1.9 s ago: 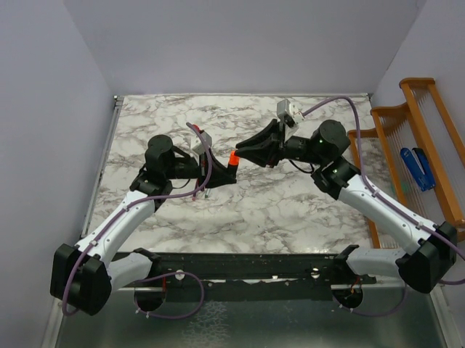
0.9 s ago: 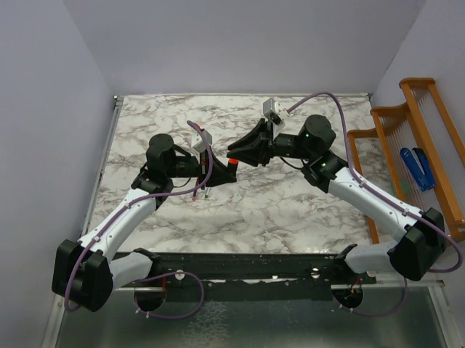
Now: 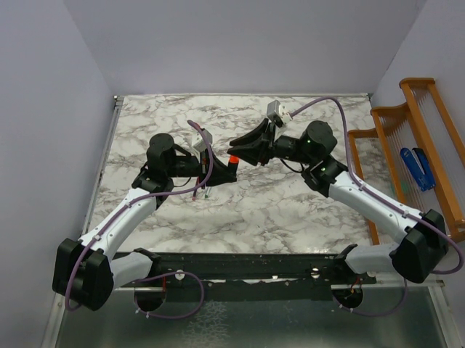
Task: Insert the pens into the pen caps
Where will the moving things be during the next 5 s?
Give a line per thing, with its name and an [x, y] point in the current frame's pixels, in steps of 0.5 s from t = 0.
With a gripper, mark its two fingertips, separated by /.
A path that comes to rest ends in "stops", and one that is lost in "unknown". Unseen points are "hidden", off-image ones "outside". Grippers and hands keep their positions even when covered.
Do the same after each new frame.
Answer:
robot's right gripper: [228, 149]/[230, 142] [226, 152]/[227, 145] [225, 153]/[226, 147] [223, 157]/[223, 152] [224, 159]/[223, 154] [225, 159]/[225, 155] [226, 160]/[225, 155] [226, 160]/[225, 155] [227, 161]/[226, 156] [228, 164]/[227, 157] [230, 167]/[229, 158]

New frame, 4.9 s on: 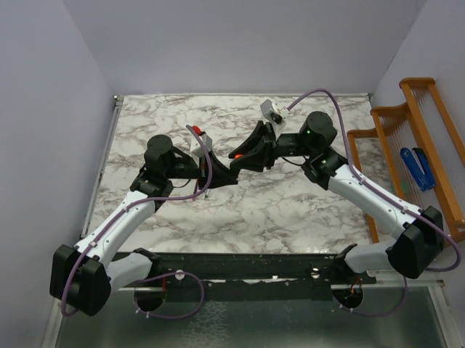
black highlighter with orange cap: [235, 168] [235, 170] [235, 170] [233, 162] [232, 162] [231, 162] [230, 161] [228, 159] [226, 158] [224, 157] [222, 156]
robot's left gripper: [237, 177]/[237, 177] [238, 178]/[238, 178] [238, 177]/[238, 178] [237, 169]/[237, 169] [235, 169]/[235, 169] [234, 169]/[234, 170] [232, 167]/[232, 167] [232, 166]/[232, 166] [229, 165]/[229, 165] [227, 164]/[227, 164] [225, 164]/[225, 165]
robot's right gripper: [230, 166]/[229, 158] [230, 164]/[229, 159] [230, 163]/[229, 158] [226, 150]/[227, 146] [226, 152]/[226, 148] [225, 155]/[225, 151] [221, 153]/[222, 149] [220, 154]/[220, 149] [219, 154]/[220, 149] [217, 154]/[217, 149] [214, 156]/[214, 150]

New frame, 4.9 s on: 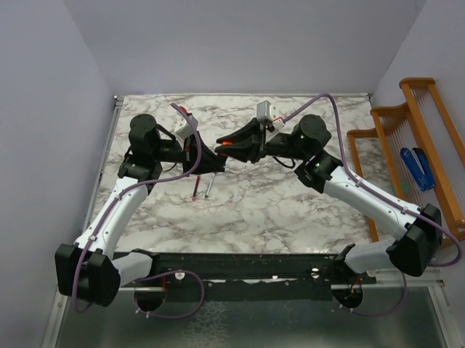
robot's right gripper: [214, 155]/[214, 149] [213, 156]/[213, 150] [212, 154]/[213, 149] [212, 153]/[212, 148] [212, 153]/[212, 147] [214, 153]/[214, 148] [207, 148]/[207, 143] stops

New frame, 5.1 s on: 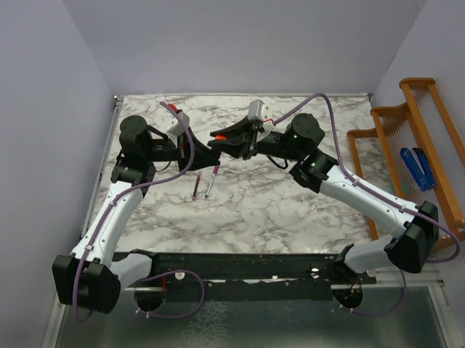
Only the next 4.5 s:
black highlighter with orange cap: [216, 150] [215, 154] [217, 157] [225, 162] [231, 167] hidden hidden hidden [228, 182] [228, 182]
robot's left gripper: [220, 157]/[220, 157] [220, 170]/[220, 170] [216, 160]/[216, 161] [222, 171]/[222, 171] [231, 179]/[232, 179] [226, 185]/[226, 185] [223, 190]/[224, 190] [222, 189]/[226, 190] [220, 163]/[242, 169] [167, 129]/[192, 131]
robot's right gripper: [206, 149]/[207, 144] [207, 165]/[208, 155] [227, 208]/[229, 196] [244, 200]/[250, 188] [253, 195]/[263, 184] [254, 195]/[266, 185] [255, 195]/[266, 184] [255, 194]/[267, 184] [260, 182]/[276, 173] [258, 152]/[278, 145]

